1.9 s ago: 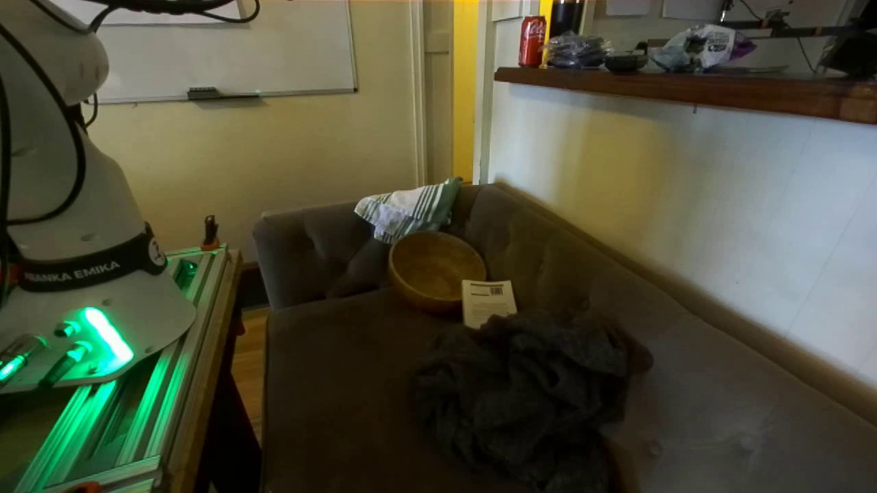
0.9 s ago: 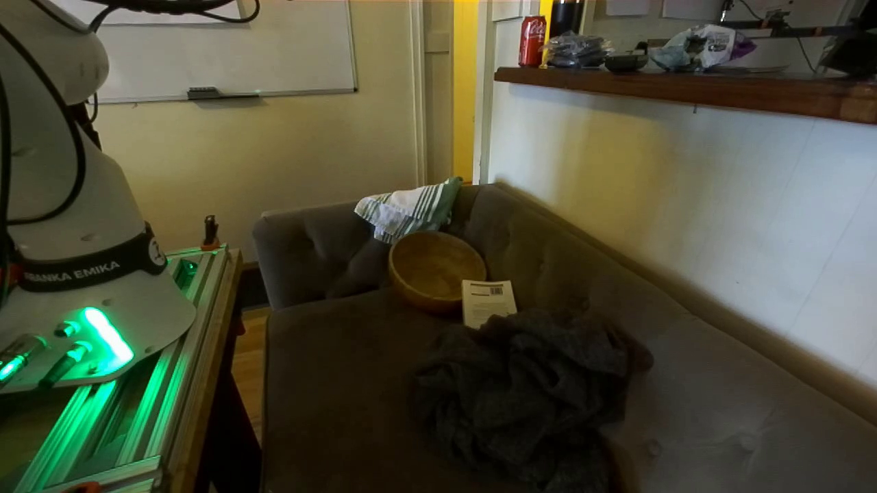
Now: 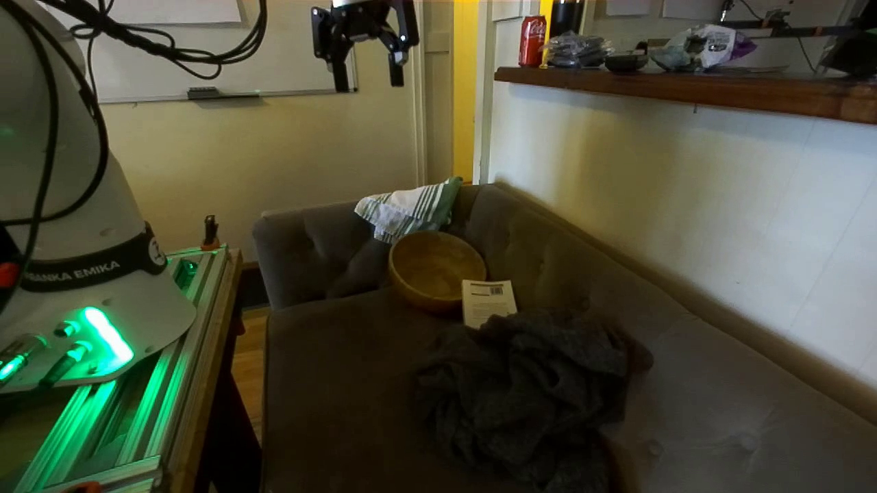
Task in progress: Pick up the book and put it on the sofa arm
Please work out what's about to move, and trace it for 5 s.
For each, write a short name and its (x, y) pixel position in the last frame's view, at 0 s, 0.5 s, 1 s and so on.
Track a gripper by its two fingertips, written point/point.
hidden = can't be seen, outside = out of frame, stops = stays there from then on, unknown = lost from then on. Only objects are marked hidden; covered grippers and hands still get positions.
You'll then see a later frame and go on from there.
gripper: (399, 86)/(348, 92) (419, 164)/(368, 158) (421, 183)/(373, 174) (429, 224)/(386, 217) (431, 276)/(394, 267) (450, 292)/(417, 280) (463, 290)/(429, 281) (475, 311)/(440, 307) (482, 311)/(446, 307) (490, 323)/(456, 321) (505, 314)/(472, 316)

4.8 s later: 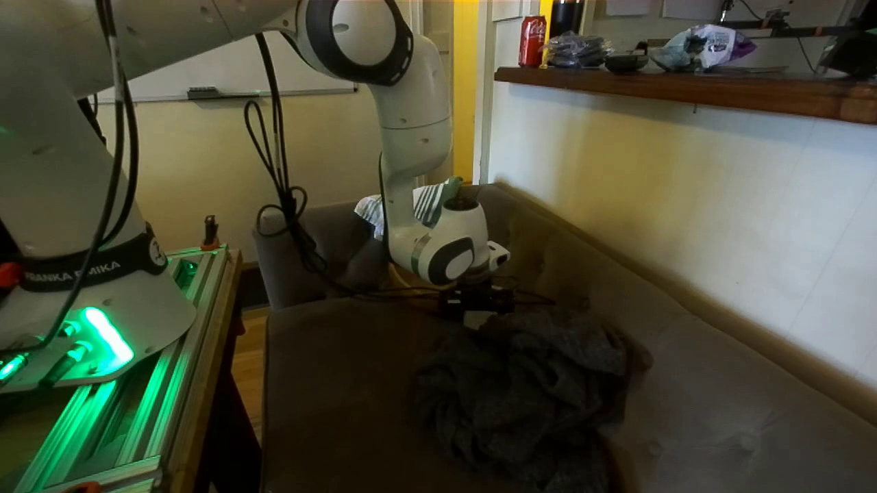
white book: (489, 304) (495, 301) (499, 300) (492, 292) (482, 276) (455, 244) (418, 235) (397, 237) (370, 213) (374, 180) (374, 179)
gripper: (498, 321)/(464, 321) (520, 299)/(489, 305) (504, 308)/(491, 309) (491, 306)/(481, 306) (482, 268)/(472, 269) (452, 225)/(443, 226) (420, 219)/(411, 219) (412, 225)/(403, 224) (368, 210)/(359, 207) (387, 167)/(379, 163) (386, 171)/(379, 167)

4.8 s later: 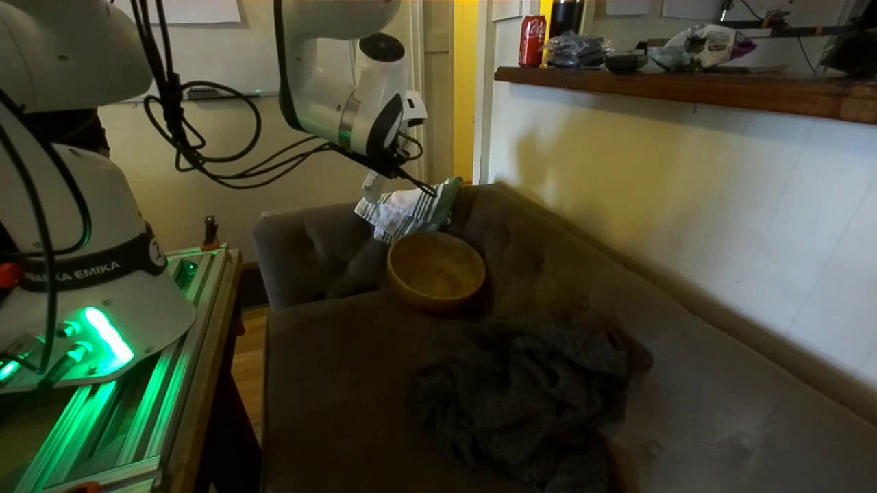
white book: (375, 182) (372, 173) (375, 160) (383, 169) (391, 175) (395, 172) (406, 174) (420, 181) stops
gripper: (385, 169)/(377, 165) (382, 168)/(375, 162) (386, 154)/(381, 147) (392, 165)/(388, 157) (399, 172)/(397, 164) (396, 168)/(394, 161) (411, 174)/(410, 167) (424, 191)/(421, 182) (449, 193)/(438, 172) (473, 179)/(453, 161) (489, 166)/(466, 155)

